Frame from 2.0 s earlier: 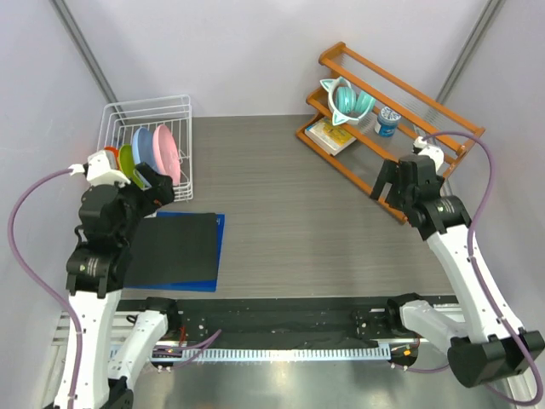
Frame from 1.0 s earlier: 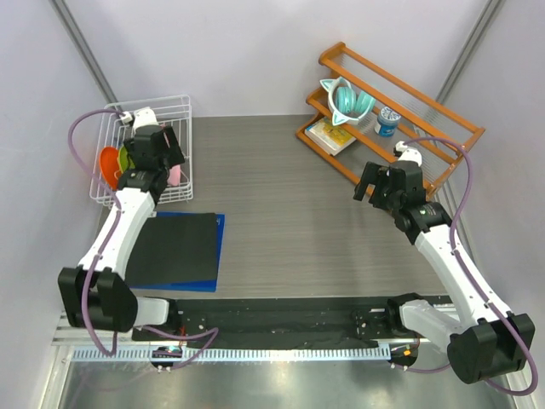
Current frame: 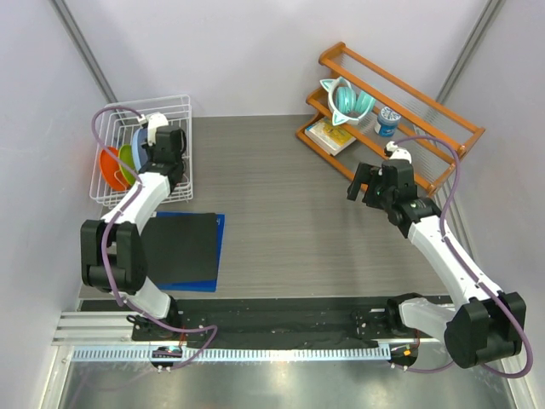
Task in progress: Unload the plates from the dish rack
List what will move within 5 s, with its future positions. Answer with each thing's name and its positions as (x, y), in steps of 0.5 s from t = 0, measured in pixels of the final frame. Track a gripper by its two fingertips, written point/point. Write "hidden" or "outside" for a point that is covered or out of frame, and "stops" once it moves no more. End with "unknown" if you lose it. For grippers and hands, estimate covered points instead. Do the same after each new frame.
pink plate: (166, 155) (165, 153) (186, 142) (216, 147) (259, 186) (284, 198) (296, 199) (307, 210) (309, 214) stops
robot's left gripper: (156, 160)/(157, 159) (156, 160)/(157, 160) (156, 150)/(157, 150) (169, 143)/(170, 143) (228, 186)/(228, 186) (251, 194)/(252, 194) (223, 192)/(254, 190) (177, 184)/(212, 177) (148, 185)/(181, 174) (134, 176)/(163, 164) (138, 167)/(161, 158)
robot's right gripper: (350, 189)/(378, 196) (348, 193)/(376, 200) (347, 193)/(375, 200) (339, 192)/(364, 198) (311, 193)/(332, 196) (306, 204)/(315, 205) (322, 208)/(323, 208) (332, 219)/(334, 220) (336, 220)/(352, 225) (342, 203)/(361, 208) (339, 206)/(359, 211)

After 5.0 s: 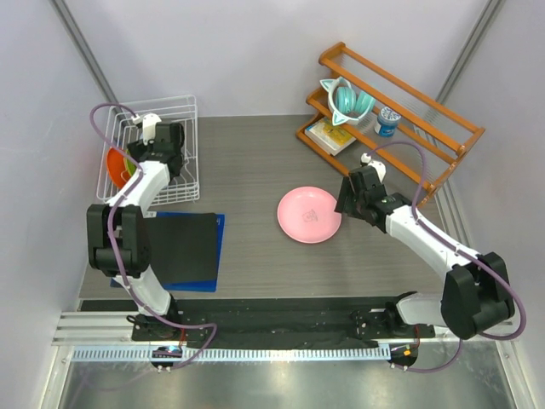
blue plate: hidden hidden (150, 153) hidden (217, 165) (260, 189) (276, 199) (293, 200) (308, 204) (309, 209) (307, 210)
robot's left gripper: (138, 167)/(161, 158) (144, 163)/(149, 162) (140, 164)/(141, 163) (135, 151)/(136, 151) (182, 169)/(183, 169) (237, 202)/(238, 202) (254, 209)/(255, 209) (228, 207)/(257, 205) (178, 198)/(211, 191) (175, 199)/(208, 192) (169, 198)/(202, 190)
robot's right gripper: (339, 206)/(359, 211) (335, 208)/(354, 212) (336, 210)/(356, 215) (339, 208)/(359, 213) (324, 201)/(344, 205) (307, 199)/(325, 203) (303, 210)/(310, 211) (318, 209)/(319, 209) (340, 215)/(341, 215) (329, 216)/(337, 219) (328, 211)/(345, 217)

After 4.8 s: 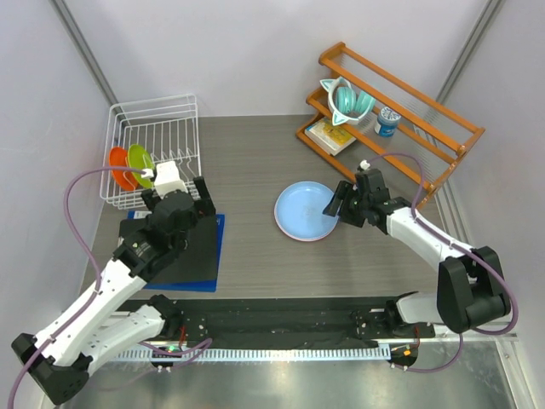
green plate: (141, 166) hidden hidden (141, 166) (142, 166) (142, 163) (159, 144) (222, 169) (266, 195) (273, 201) (289, 198)
robot's left gripper: (172, 199)/(206, 192) (145, 193)/(176, 180) (125, 176)/(150, 160) (124, 178)/(144, 163) (136, 173)/(139, 171) (137, 174)/(137, 174) (149, 152)/(149, 152) (203, 179)/(203, 179) (249, 206)/(250, 206) (260, 215)/(260, 215) (240, 217)/(265, 215)
robot's right gripper: (325, 212)/(340, 219) (333, 208)/(352, 214) (331, 215)/(350, 220) (323, 207)/(341, 211) (327, 200)/(345, 204) (329, 205)/(348, 209) (339, 201)/(359, 205) (317, 202)/(336, 206) (292, 207)/(310, 209) (294, 209)/(296, 209) (307, 206)/(308, 206)

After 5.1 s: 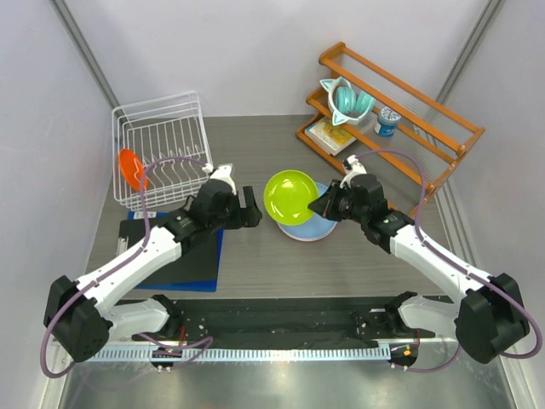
green plate: (291, 197) (301, 203) (305, 206) stops
orange plate: (133, 170) (133, 170) (133, 170) (133, 170) (133, 170) (133, 170) (135, 170) (137, 168) hidden (193, 162) (255, 196)
robot's left gripper: (235, 215)/(260, 214) (177, 195)/(210, 187) (147, 194)/(180, 181) (120, 188)/(147, 170) (124, 183)/(146, 166) (120, 177)/(136, 162) (124, 173)/(128, 170) (127, 169)/(128, 169) (126, 153)/(127, 152) (187, 169)/(188, 168) (247, 196)/(248, 196)
robot's right gripper: (311, 205)/(312, 205) (328, 213)/(329, 213) (317, 210)/(328, 214) (329, 199)/(345, 203) (326, 209)/(342, 212) (322, 209)/(336, 212) (321, 209)/(335, 213) (325, 209)/(340, 212) (331, 208)/(348, 211) (325, 204)/(340, 208) (302, 214)/(317, 216)

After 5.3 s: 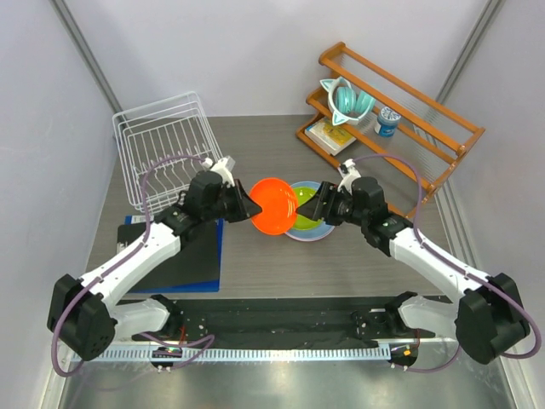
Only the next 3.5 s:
orange plate: (273, 206) (282, 211) (288, 210) (303, 206) (303, 204) (301, 207) stops
robot's left gripper: (259, 209)/(260, 208) (266, 213)/(267, 212) (240, 214)/(267, 211) (198, 213)/(227, 207) (189, 214)/(220, 208) (191, 216)/(222, 211) (184, 206)/(216, 201) (177, 202)/(210, 196)
robot's right gripper: (297, 210)/(310, 213) (294, 211)/(296, 212) (308, 211)/(308, 211) (324, 204)/(324, 204) (317, 204)/(321, 205) (316, 198)/(337, 204) (360, 215)/(388, 223) (377, 209)/(407, 221)

